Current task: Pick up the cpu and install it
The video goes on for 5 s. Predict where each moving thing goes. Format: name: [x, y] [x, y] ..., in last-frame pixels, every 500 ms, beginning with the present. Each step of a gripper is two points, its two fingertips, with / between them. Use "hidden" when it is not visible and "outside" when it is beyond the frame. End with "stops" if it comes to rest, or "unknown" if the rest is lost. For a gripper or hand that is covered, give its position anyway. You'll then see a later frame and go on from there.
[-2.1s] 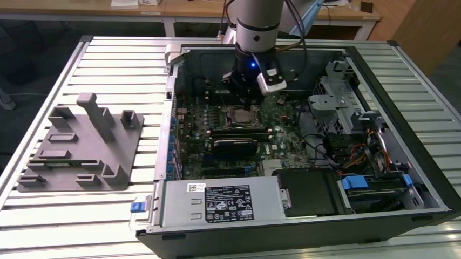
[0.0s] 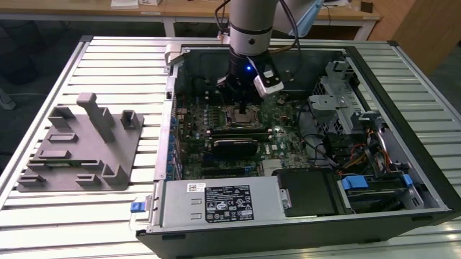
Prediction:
gripper: [242, 111]/[242, 111] [239, 112]/[239, 112] [237, 113]/[236, 113] [236, 113]/[236, 113] [235, 113]/[234, 113] [234, 114]/[234, 114] [234, 114]/[234, 114] [233, 115]/[232, 115] stops

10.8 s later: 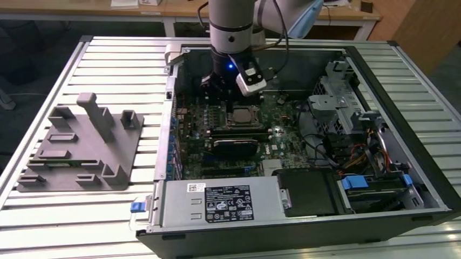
gripper: [229, 110]/[229, 110] [229, 109]/[229, 109] [230, 109]/[230, 109] [236, 109]/[236, 109] [242, 109]/[241, 109] [243, 109]/[242, 109] [243, 107]/[243, 107] [243, 107]/[243, 107] [243, 107]/[243, 107] [243, 107]/[242, 107] [239, 107]/[239, 107]

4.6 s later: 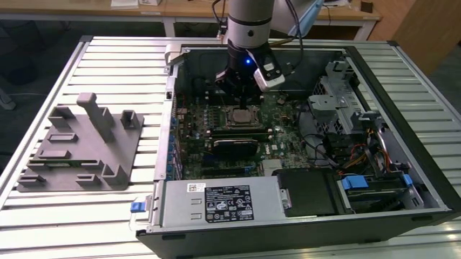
gripper: [242, 107]/[242, 107] [238, 107]/[238, 107] [233, 107]/[232, 107] [227, 107]/[227, 107] [222, 107]/[222, 107] [218, 107]/[218, 107] [215, 106]/[214, 106] [214, 105]/[214, 105] [214, 104]/[214, 104] [215, 101]/[215, 101] [215, 99]/[214, 99]

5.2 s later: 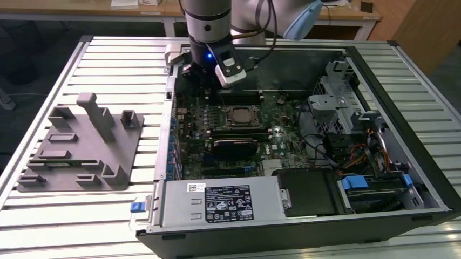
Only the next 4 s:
metal CPU socket lever: [220, 100] [220, 100] [220, 100] [220, 99] [221, 99] [223, 98] [231, 99] [238, 101] [238, 101]
gripper: [214, 98]/[214, 98] [213, 96]/[213, 96] [213, 93]/[212, 93] [212, 90]/[212, 90] [212, 90]/[212, 90] [216, 90]/[216, 90] [224, 90]/[224, 90] [232, 90]/[232, 90] [233, 90]/[233, 90]

